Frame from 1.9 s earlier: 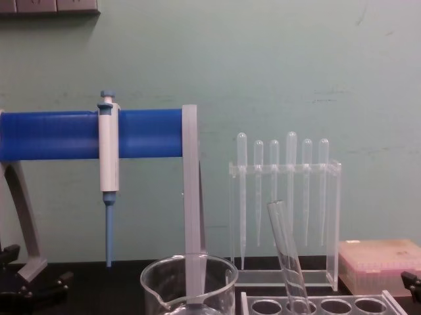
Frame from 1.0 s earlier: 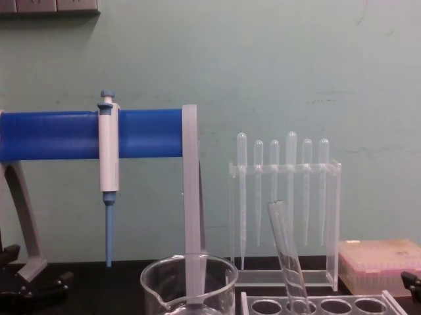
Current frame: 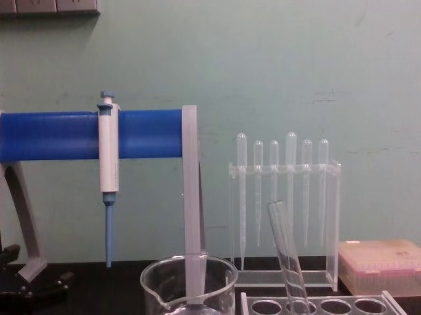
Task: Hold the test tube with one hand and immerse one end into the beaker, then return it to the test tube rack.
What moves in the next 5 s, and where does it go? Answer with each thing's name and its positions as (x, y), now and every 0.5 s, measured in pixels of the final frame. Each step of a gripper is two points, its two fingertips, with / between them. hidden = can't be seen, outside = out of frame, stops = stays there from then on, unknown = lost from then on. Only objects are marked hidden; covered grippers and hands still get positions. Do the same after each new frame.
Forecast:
glass test tube: (295, 288) (295, 288) (295, 288) (295, 288) (296, 287) (298, 261) (301, 227) (303, 214) stops
robot's right gripper: outside (347, 298)/(390, 262) (280, 277)/(317, 245) (263, 262)/(295, 237) (268, 257)/(284, 245) (273, 236)/(282, 230) (283, 177)/(292, 173) (283, 170)/(293, 166) stops

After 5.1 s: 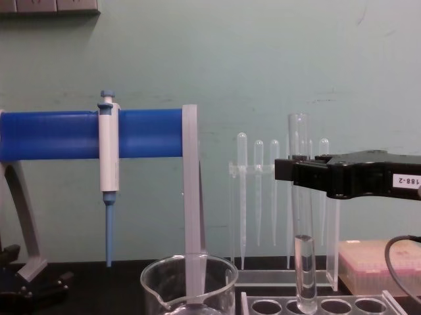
glass test tube: (303, 214) (303, 214) (303, 214) (303, 214) (273, 199) (223, 174) (197, 207) (192, 255) (192, 267) stops
robot's right gripper: (282, 171)/(292, 167) (282, 171)/(292, 167) (282, 171)/(292, 167) (282, 171)/(292, 167) (280, 165)/(290, 161) (205, 109)/(216, 106) (175, 170)/(186, 166) (171, 223)/(182, 218) (172, 231)/(183, 225) stops

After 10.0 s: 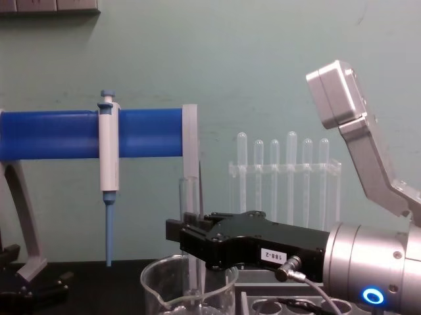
glass test tube: (192, 265) (192, 265) (192, 265) (192, 265) (192, 265) (192, 265) (192, 265) (192, 265) (192, 256) (191, 209) (246, 101)
robot's right gripper: (173, 229)/(184, 223) (173, 229)/(184, 223) (173, 229)/(184, 223) (173, 229)/(184, 223) (173, 229)/(184, 223) (173, 229)/(184, 223) (173, 229)/(184, 223) (173, 229)/(184, 223) (173, 229)/(184, 223) (174, 158)/(186, 153) (228, 61)/(240, 58)

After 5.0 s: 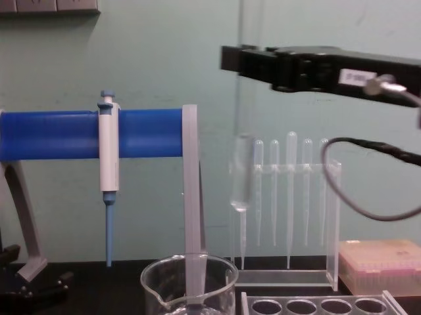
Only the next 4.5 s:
glass test tube: (246, 101) (310, 167) (313, 210) (312, 239) (308, 261) (301, 278) (294, 287) (291, 289) stops
robot's right gripper: (228, 61)/(240, 58) (291, 123)/(302, 119) (298, 171)/(309, 166) (296, 195)/(307, 190) (290, 222)/(300, 215) (277, 240)/(287, 233) (277, 262)/(289, 251) (316, 281)/(351, 251) outside outside

